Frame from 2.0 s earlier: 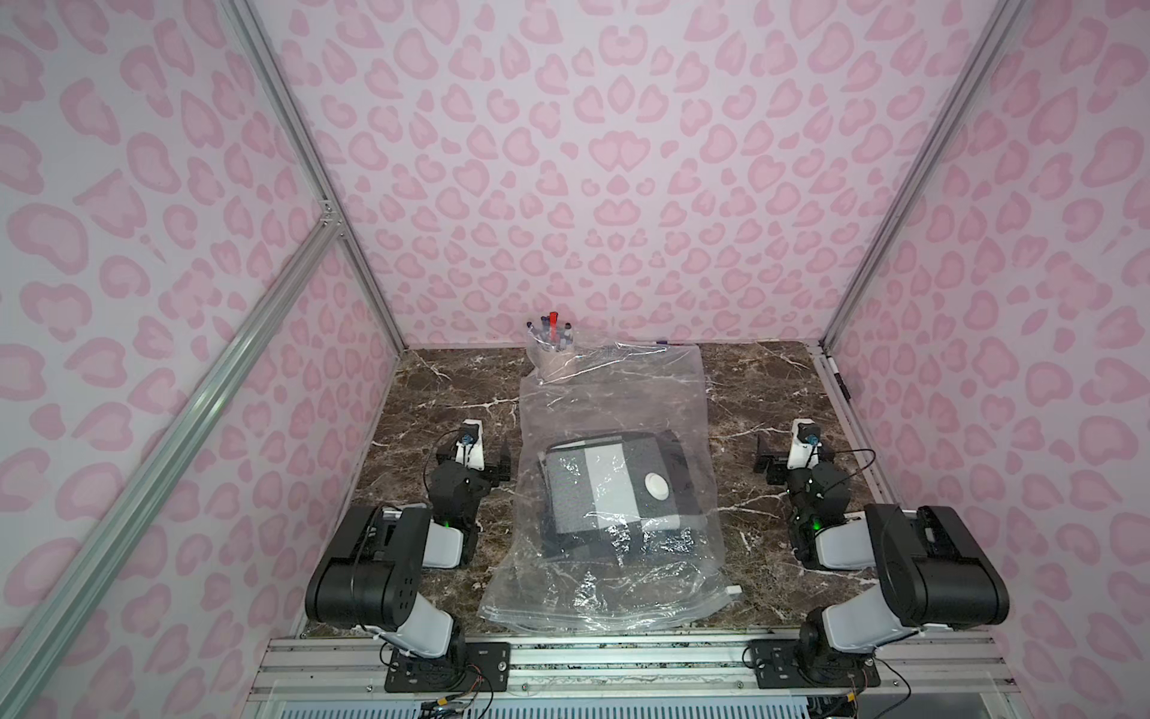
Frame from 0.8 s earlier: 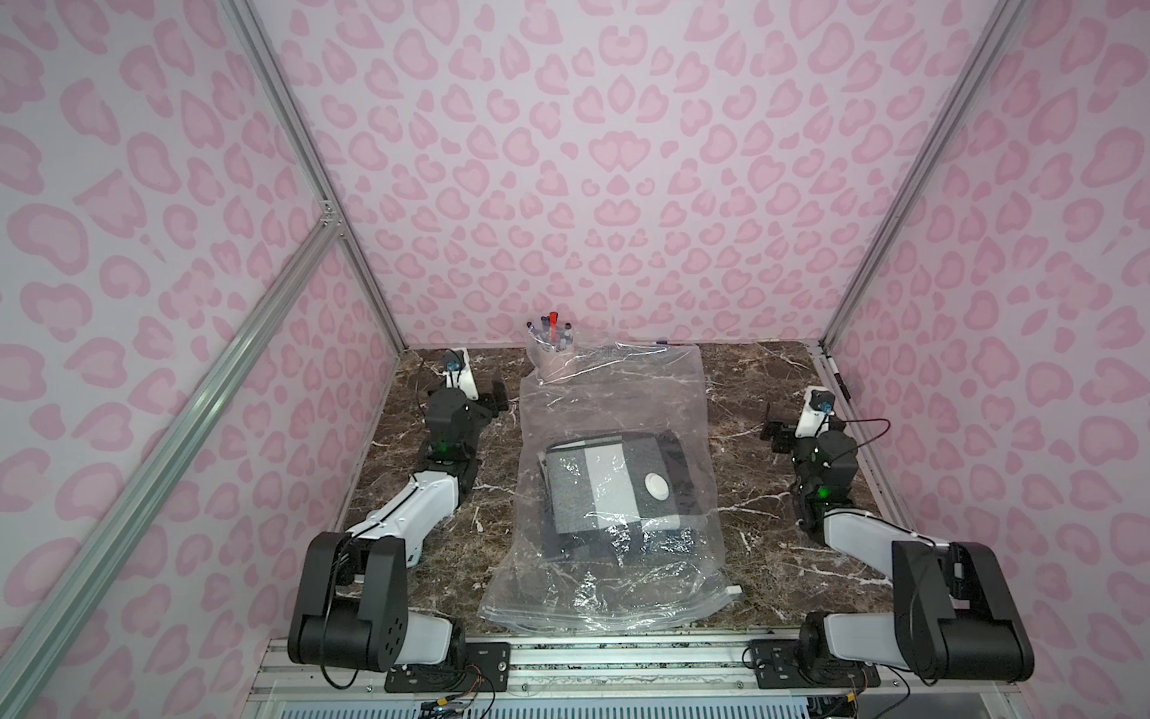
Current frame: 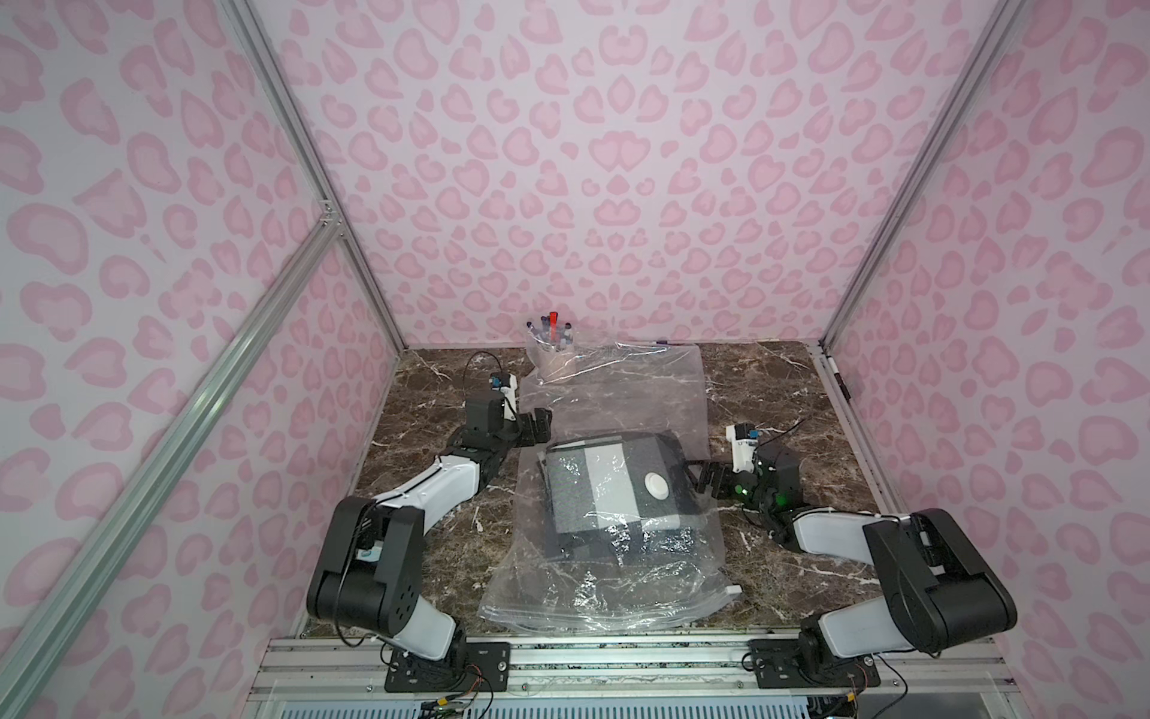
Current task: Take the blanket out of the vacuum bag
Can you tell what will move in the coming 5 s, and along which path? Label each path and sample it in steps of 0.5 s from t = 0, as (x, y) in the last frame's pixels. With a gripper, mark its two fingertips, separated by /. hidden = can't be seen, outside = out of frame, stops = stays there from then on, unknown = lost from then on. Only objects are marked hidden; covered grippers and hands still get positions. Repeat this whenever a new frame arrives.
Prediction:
clear plastic vacuum bag: (613, 489) (613, 489) (615, 491) (609, 496) (593, 507) (569, 513) (563, 514) (561, 514) (555, 513) (544, 510) (500, 502)
grey and black checked blanket: (620, 491) (620, 489) (622, 491) (616, 494) (611, 505) (591, 519) (586, 521) (585, 521) (580, 518) (570, 510) (530, 493)
navy plaid blanket: (620, 512) (620, 510) (622, 514) (622, 518) (618, 527) (599, 542) (594, 545) (592, 545) (585, 542) (575, 534) (535, 518)
pink cup of pens: (555, 354) (555, 354) (555, 354) (555, 354) (555, 354) (546, 356) (543, 356) (543, 356) (541, 355) (537, 354) (530, 351)
robot's left gripper: (512, 418)/(551, 414) (544, 421)/(568, 419) (567, 416)/(568, 416) (540, 425)/(542, 425) (502, 453)/(503, 453) (452, 480)/(454, 479) (444, 484)/(446, 483) (447, 480)/(449, 479) (448, 478)/(449, 477) (434, 487)/(435, 486) (417, 496)/(418, 494)
robot's right gripper: (684, 464)/(715, 466) (683, 464)/(703, 465) (691, 468)/(692, 468) (683, 457)/(684, 457) (615, 421)/(615, 420) (621, 429)/(643, 421) (669, 497)/(701, 497) (672, 526)/(698, 530) (675, 523)/(675, 523) (648, 479)/(649, 479) (590, 443)/(591, 442)

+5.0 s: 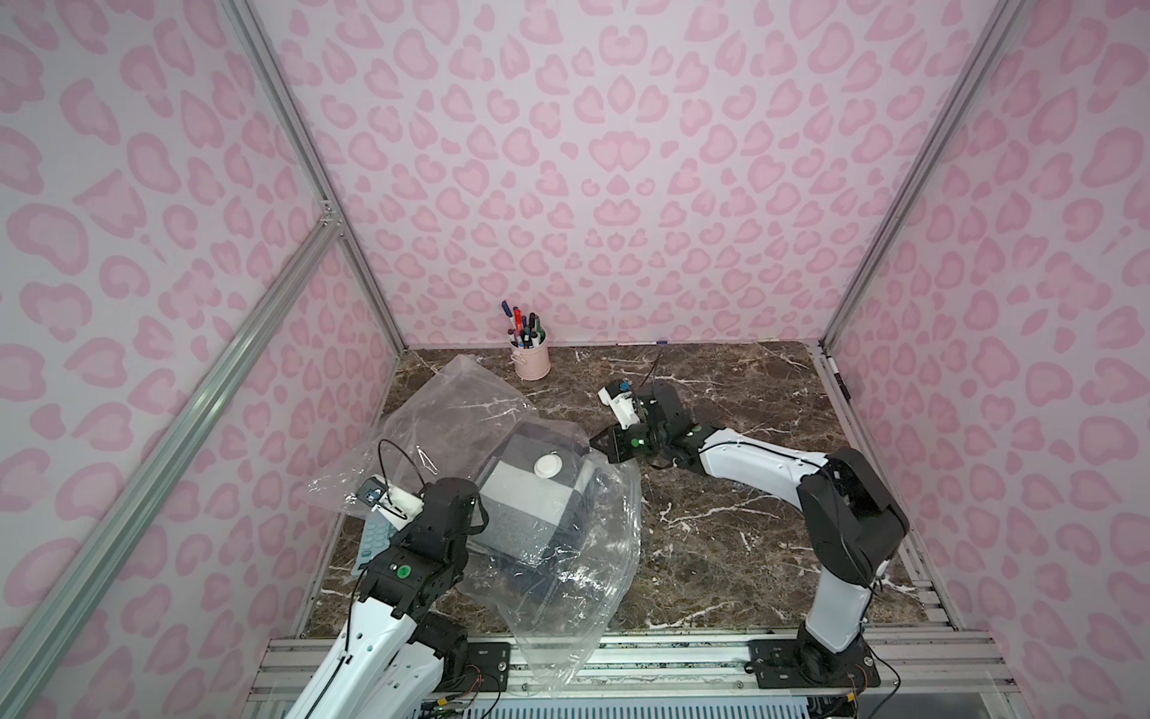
clear plastic vacuum bag: (500, 502) (485, 466) (489, 467) (485, 463) (483, 459) stops
grey and black checked blanket: (530, 493) (525, 458) (530, 458) (525, 454) stops
navy plaid blanket: (535, 518) (526, 485) stops
robot's left gripper: (417, 496)/(418, 494) (404, 467)/(431, 444) (496, 407)/(545, 411) (626, 450)/(665, 489) (612, 459)/(640, 494) (591, 463)/(592, 465) (600, 404)/(602, 405) (578, 413)/(579, 413) (563, 418)/(564, 418) stops
robot's right gripper: (590, 443)/(592, 442) (585, 397)/(587, 397) (631, 356)/(656, 346) (739, 426)/(770, 431) (735, 448)/(763, 454) (730, 451)/(757, 456) (685, 464)/(706, 462) (621, 482)/(638, 479) (575, 477)/(588, 478) (559, 471)/(570, 474) (548, 459)/(558, 462)

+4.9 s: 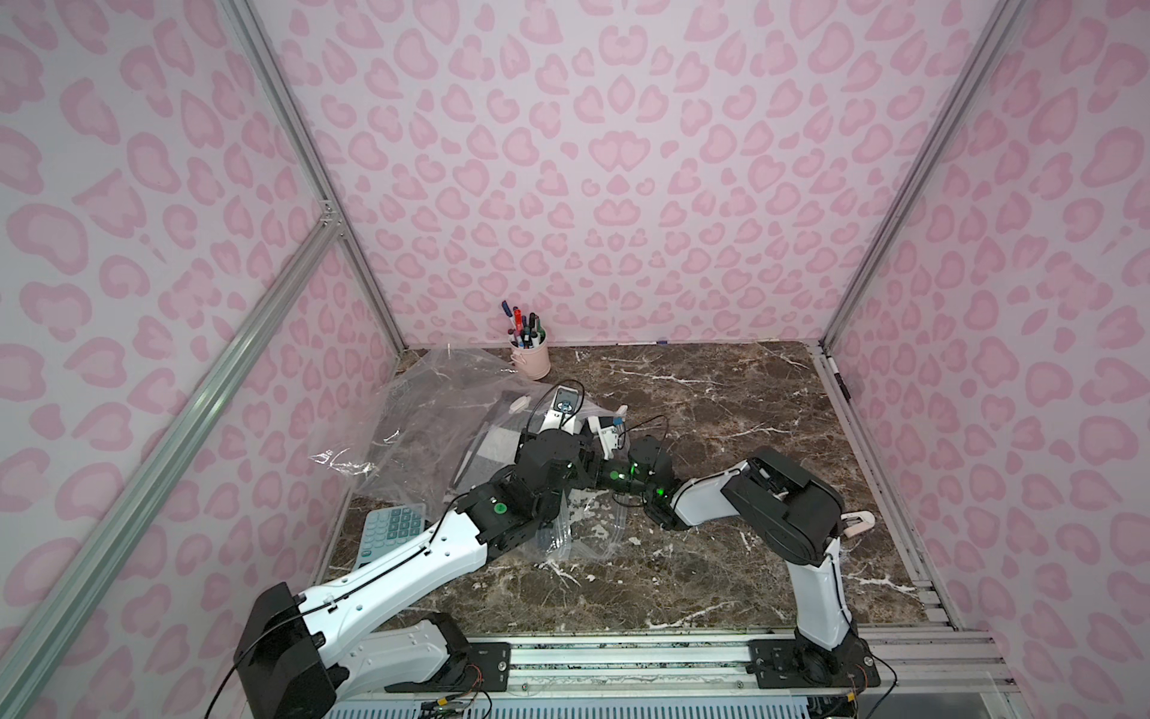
clear plastic vacuum bag: (476, 453) (476, 453) (476, 453) (476, 453) (477, 455) (478, 458) (480, 462) (485, 473) (485, 475) (480, 471) (467, 460)
grey and black checked blanket: (521, 449) (521, 449) (521, 449) (521, 449) (525, 457) (535, 473) (544, 489) (559, 496) (593, 473) (703, 401) (726, 433)
black and white houndstooth blanket: hidden hidden hidden hidden hidden hidden hidden hidden (539, 503) (539, 496) (528, 480)
navy plaid blanket: (525, 480) (525, 480) (525, 480) (525, 480) (527, 484) (531, 492) (535, 500) (543, 510) (546, 512) (546, 509) (538, 493)
robot's left gripper: (559, 417)/(560, 417) (559, 419)/(561, 419) (559, 421)/(561, 422) (559, 424)/(561, 424) (558, 419)/(560, 420) (563, 387)/(565, 388) (547, 397)/(548, 397) (530, 415)/(532, 415) (524, 421)/(525, 421) (504, 420)/(506, 420) (489, 406)/(491, 406)
robot's right gripper: (550, 460)/(560, 463) (542, 454)/(553, 455) (538, 458)/(547, 459) (532, 459)/(538, 461) (540, 461)/(541, 462) (540, 472)/(541, 472) (545, 484)/(546, 483) (560, 477)/(562, 476) (602, 443)/(604, 442) (714, 381)/(717, 381) (722, 405)/(725, 406)

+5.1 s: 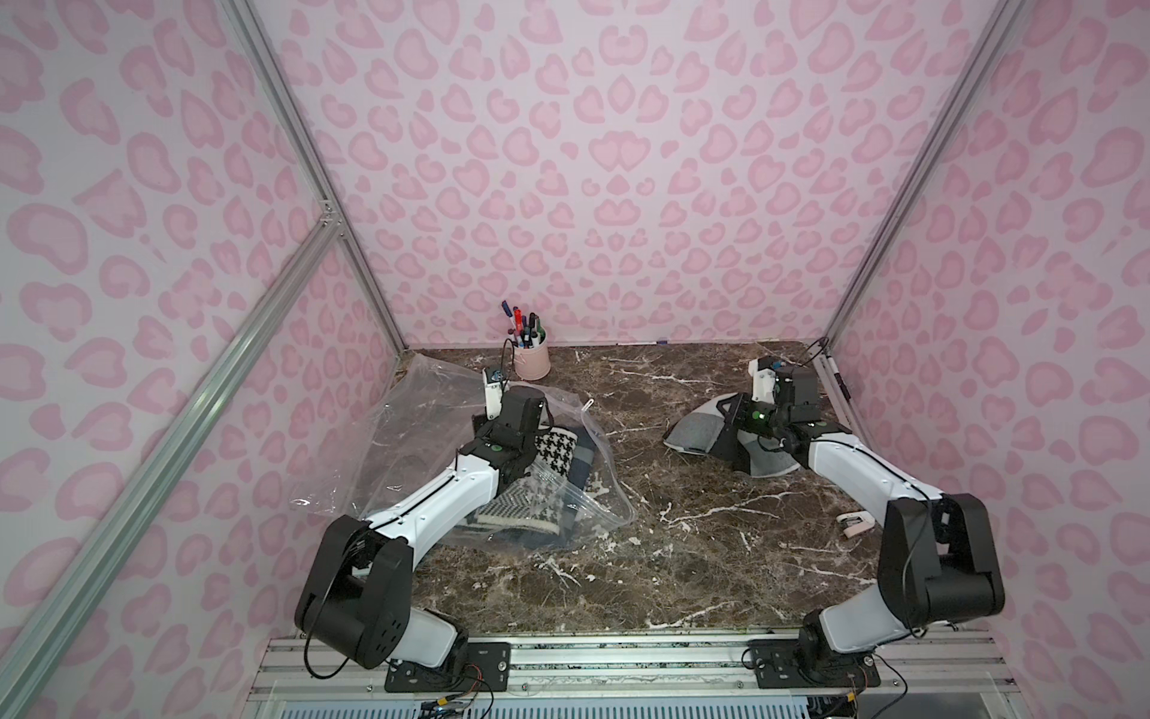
grey and black checked blanket: (730, 437) (692, 367) (668, 453) (695, 479) (713, 496) (713, 496) (713, 496) (709, 495) (694, 483) (707, 478) (754, 406)
robot's right gripper: (718, 404)/(721, 405) (697, 352)/(699, 352) (673, 477)/(675, 478) (700, 503)/(702, 504) (706, 507)/(744, 529) (678, 500)/(726, 496) (661, 521)/(698, 496) (652, 534)/(686, 508) (652, 502)/(657, 500) (676, 481)/(680, 481) (774, 373)/(776, 376)

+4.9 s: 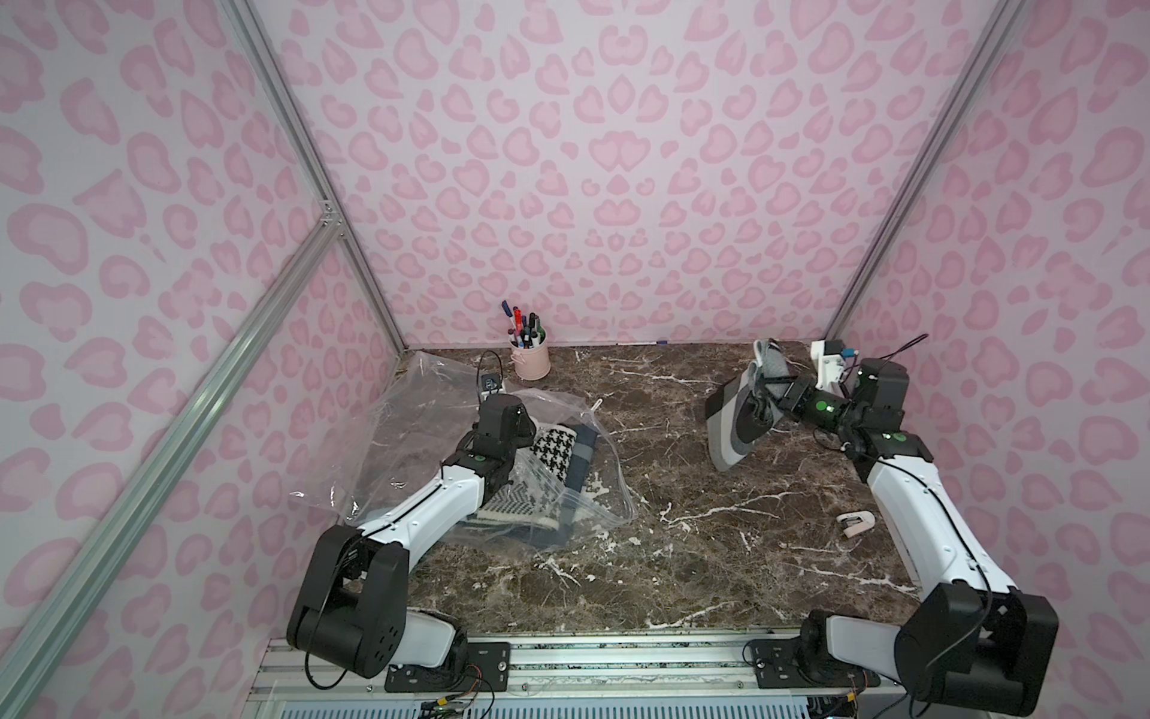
grey and black checked blanket: (746, 406) (810, 406) (800, 403) (768, 391) (749, 385) (754, 390) (759, 397) stops
robot's left gripper: (509, 416)/(510, 415) (516, 411)/(517, 411) (519, 406)/(521, 406) (522, 406)/(523, 406) (527, 405)/(528, 405) (531, 404)/(532, 404) (545, 382)/(547, 382) (550, 372)/(551, 372) (540, 375)/(542, 376) (535, 387)/(537, 387) (535, 390)/(537, 390)
robot's right gripper: (758, 382)/(761, 385) (849, 358)/(852, 361) (773, 366)/(776, 369) (735, 361)/(738, 363) (708, 341)/(723, 352) (726, 371)/(739, 385) (733, 368)/(751, 380) (665, 397)/(684, 401) (599, 453)/(617, 456) (563, 464)/(581, 466) (554, 460)/(570, 464)

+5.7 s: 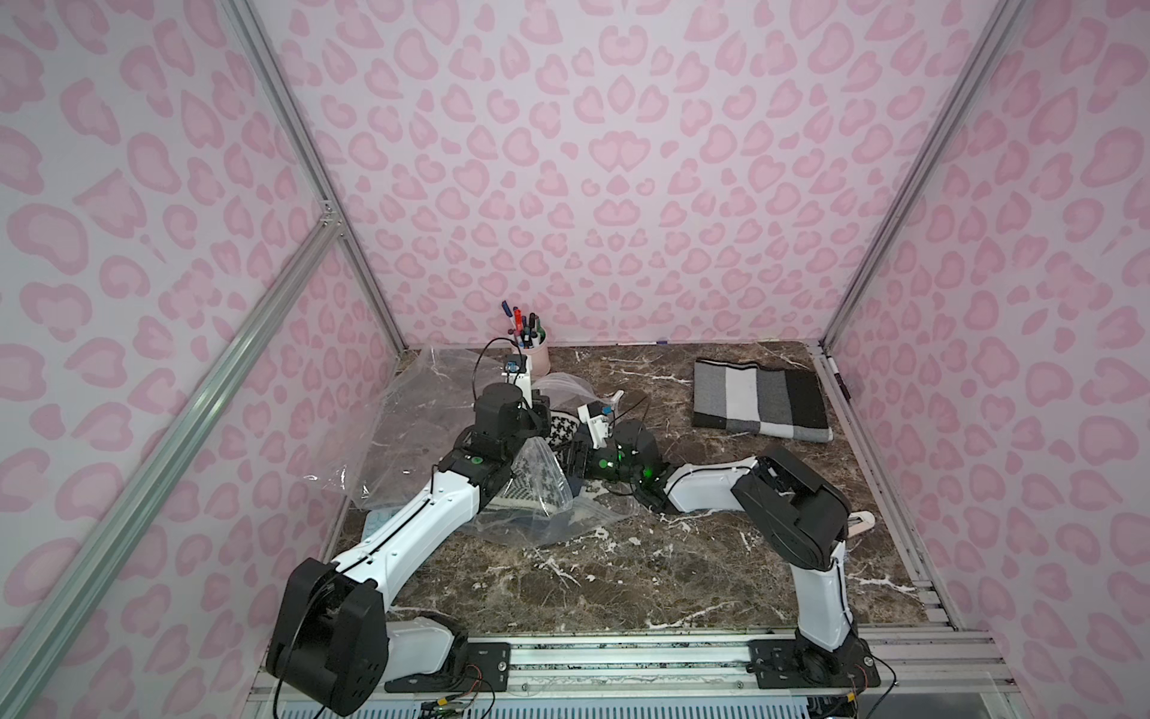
black and white houndstooth blanket: (530, 462) (530, 462) (536, 460) (572, 450) (606, 437) (654, 430) (687, 440) (698, 460) (704, 487) (718, 508) (726, 519)
robot's left gripper: (537, 391)/(538, 391) (538, 392)/(539, 392) (537, 392)/(538, 392) (522, 399)/(523, 399) (511, 401)/(513, 401) (505, 401)/(506, 400) (506, 402)/(508, 402) (507, 404)/(509, 404) (513, 407)/(515, 407) (517, 406)/(518, 406) (524, 403)/(525, 403)
robot's right gripper: (542, 454)/(555, 456) (537, 466)/(544, 467) (544, 460)/(546, 460) (576, 438)/(578, 437) (621, 417)/(623, 416) (679, 403)/(681, 403) (702, 417)/(704, 418) (713, 437)/(715, 438) (726, 501)/(729, 503) (737, 535)/(739, 537) (742, 546)/(767, 567)

